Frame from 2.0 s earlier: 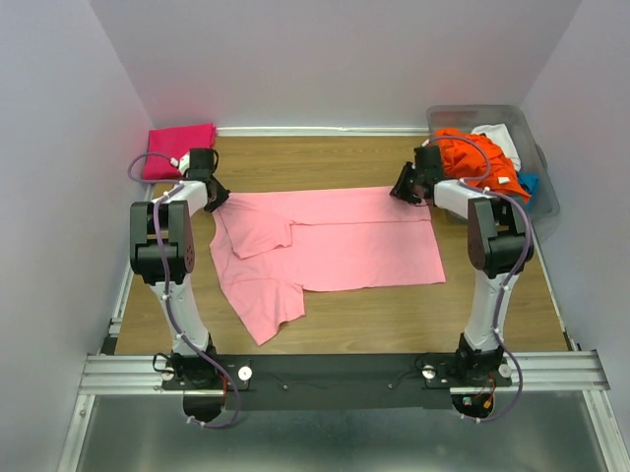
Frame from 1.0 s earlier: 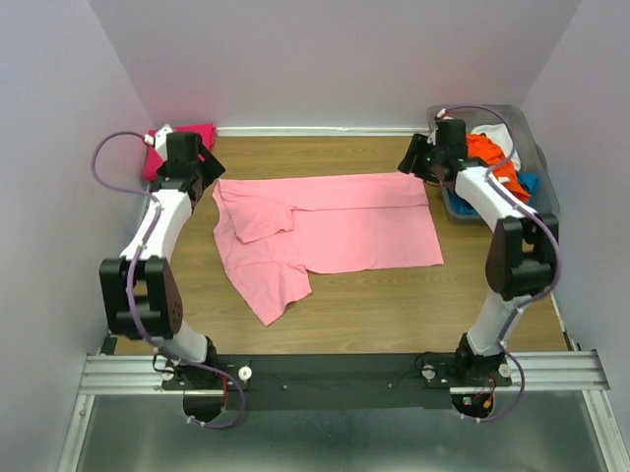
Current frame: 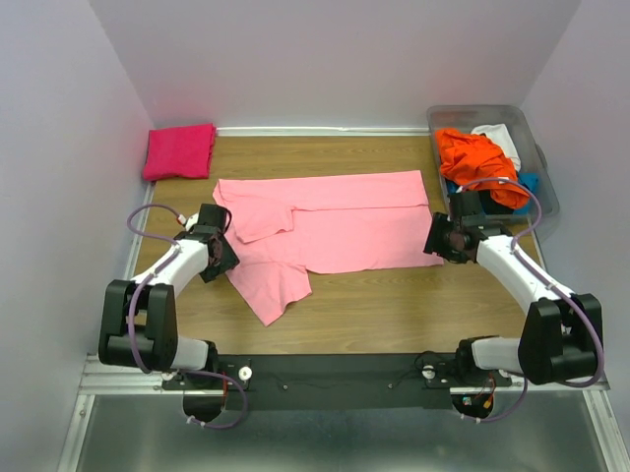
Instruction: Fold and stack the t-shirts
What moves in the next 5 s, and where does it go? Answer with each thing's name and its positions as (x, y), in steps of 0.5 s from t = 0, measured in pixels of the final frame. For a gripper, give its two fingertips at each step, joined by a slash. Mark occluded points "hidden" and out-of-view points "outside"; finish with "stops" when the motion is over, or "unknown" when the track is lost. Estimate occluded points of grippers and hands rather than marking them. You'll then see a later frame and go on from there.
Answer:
light pink t-shirt: (317, 231) (317, 231) (315, 232) (314, 232) (312, 233) (310, 235) (307, 241) (305, 235) (304, 227) stops
robot's left gripper: (215, 277)/(232, 267) (223, 271)/(227, 269) (224, 269)/(224, 269) (222, 269)/(222, 269) (220, 270)/(220, 270) (217, 270)/(217, 270) (210, 270)/(210, 270) (206, 257)/(206, 257) (207, 245)/(207, 245) stops
robot's right gripper: (426, 250)/(447, 256) (428, 254)/(449, 261) (431, 262)/(450, 269) (433, 262)/(449, 268) (432, 261)/(448, 268) (434, 261)/(436, 261) (438, 267)/(438, 267) (436, 239)/(436, 239) (434, 229)/(434, 229) (432, 222)/(432, 222) (430, 218)/(430, 218)

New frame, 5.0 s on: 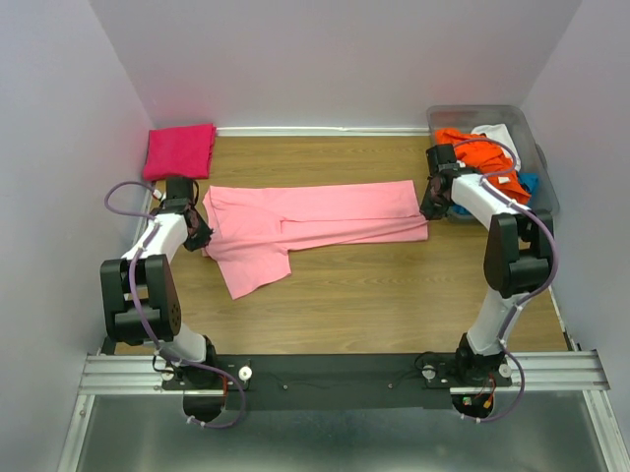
light pink t-shirt: (302, 225) (301, 225) (301, 224) (301, 224) (301, 224) (301, 224) (301, 224) (308, 219) stops
robot's left gripper: (206, 244)/(206, 244) (205, 252)/(205, 252) (194, 243)/(208, 232) (187, 250)/(211, 231) (217, 283)/(238, 270) (221, 286)/(241, 276) (232, 279)/(232, 279) (229, 245)/(229, 245) (227, 196)/(227, 196) (232, 187)/(232, 187) (232, 196)/(232, 196)
robot's right gripper: (430, 218)/(430, 218) (426, 217)/(426, 217) (422, 215)/(428, 216) (373, 201)/(392, 203) (297, 264)/(309, 263) (283, 269)/(294, 270) (284, 270)/(286, 270) (278, 252)/(278, 252) (283, 210)/(283, 210) (286, 201)/(286, 201) (287, 202)/(290, 202)

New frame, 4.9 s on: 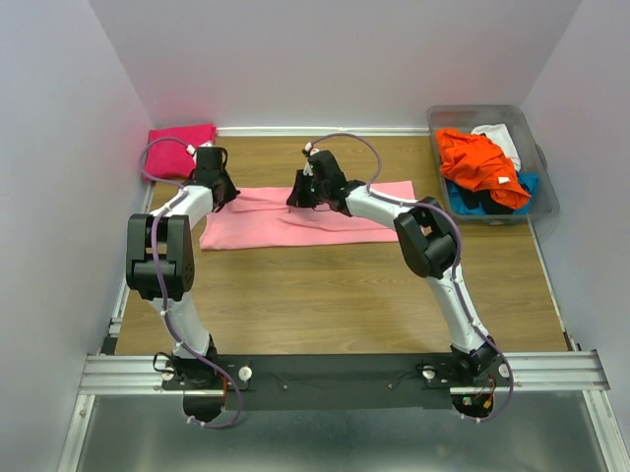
light pink t-shirt: (311, 215) (311, 215) (311, 215) (311, 215) (311, 215) (311, 215) (311, 216) (308, 221) (304, 228) stops
robot's left gripper: (232, 195)/(232, 195) (222, 202)/(238, 193) (213, 233)/(216, 231) (209, 243)/(210, 242) (209, 243)/(210, 242) (209, 243)/(210, 242) (208, 243)/(210, 242) (203, 246)/(204, 245) (190, 252)/(205, 239) (220, 218)/(224, 215) (231, 208)/(233, 207)
robot's right gripper: (288, 202)/(289, 202) (292, 207)/(305, 205) (321, 217)/(330, 215) (323, 232)/(331, 231) (330, 222)/(338, 220) (371, 192)/(381, 191) (389, 203)/(399, 203) (409, 236)/(419, 238) (404, 237)/(417, 238) (361, 218)/(372, 217) (294, 197)/(301, 197)

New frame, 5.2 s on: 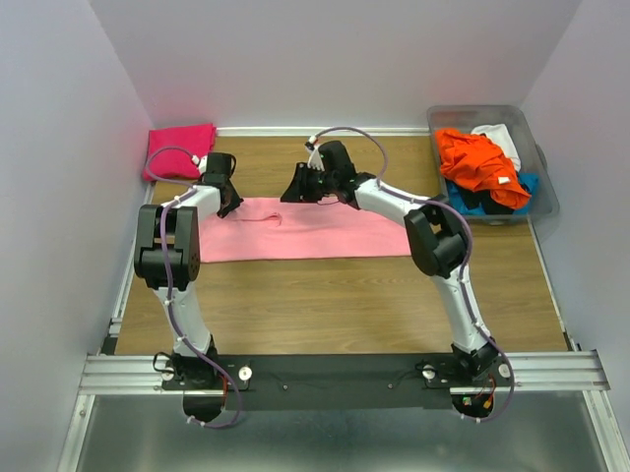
light pink t-shirt: (304, 228) (304, 228) (304, 228) (304, 228) (304, 228) (305, 228) (309, 232) (321, 250) stops
robot's left gripper: (232, 207)/(234, 206) (232, 207)/(234, 205) (231, 207)/(233, 205) (228, 206)/(233, 203) (227, 193)/(242, 183) (234, 214)/(248, 204) (244, 206)/(256, 200) (290, 171)/(303, 169) (297, 164)/(317, 161) (291, 155)/(309, 151) (300, 194)/(314, 191)
robot's right gripper: (280, 199)/(286, 200) (265, 201)/(268, 202) (269, 223)/(271, 224) (271, 222)/(273, 223) (291, 211)/(298, 209) (357, 229)/(367, 227) (361, 259)/(370, 256) (324, 304)/(332, 298) (314, 297)/(326, 287) (333, 291)/(347, 282) (334, 302)/(348, 293)

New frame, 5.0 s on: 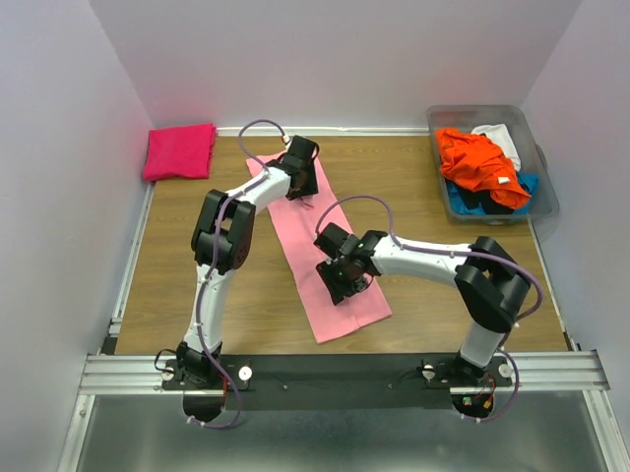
light pink t-shirt: (317, 247) (311, 235) (310, 230) (310, 230) (310, 230) (310, 230) (310, 230) (310, 230) (310, 230) (310, 232) (309, 239)
robot's left gripper: (300, 193)/(314, 190) (298, 173)/(312, 170) (291, 169)/(315, 163) (267, 178)/(297, 169) (280, 300)/(306, 293) (281, 324)/(305, 315) (280, 327)/(304, 319) (286, 323)/(306, 317) (289, 323)/(302, 320) (299, 323)/(302, 323) (296, 338)/(296, 338)
robot's right gripper: (334, 303)/(348, 295) (318, 296)/(332, 288) (305, 286)/(324, 274) (351, 270)/(374, 263) (369, 302)/(384, 299) (360, 301)/(373, 298) (363, 303)/(372, 301) (367, 303)/(367, 303) (367, 303)/(367, 303) (366, 303)/(366, 303) (376, 317)/(376, 317)

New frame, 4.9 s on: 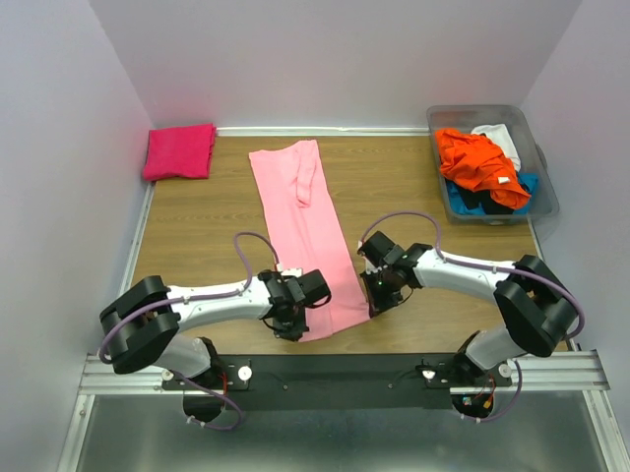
light pink t-shirt: (310, 242) (305, 226) (299, 214) (297, 209) (297, 208) (297, 207) (296, 204) stops
robot's left gripper: (295, 339)/(295, 339) (289, 295)/(289, 295) (264, 246)/(264, 246) (263, 231)/(263, 231) (265, 233)/(265, 233) (264, 232)/(264, 232) (261, 227)/(261, 227) (261, 223)/(261, 223) (261, 221)/(261, 221) (245, 216)/(263, 209) (237, 214)/(255, 206)
robot's right gripper: (373, 314)/(373, 314) (359, 275)/(359, 275) (345, 234)/(345, 234) (341, 223)/(341, 223) (342, 223)/(342, 223) (340, 221)/(340, 221) (338, 213)/(338, 213) (337, 208)/(337, 208) (336, 209)/(337, 209) (333, 205)/(341, 204) (325, 200)/(333, 200)

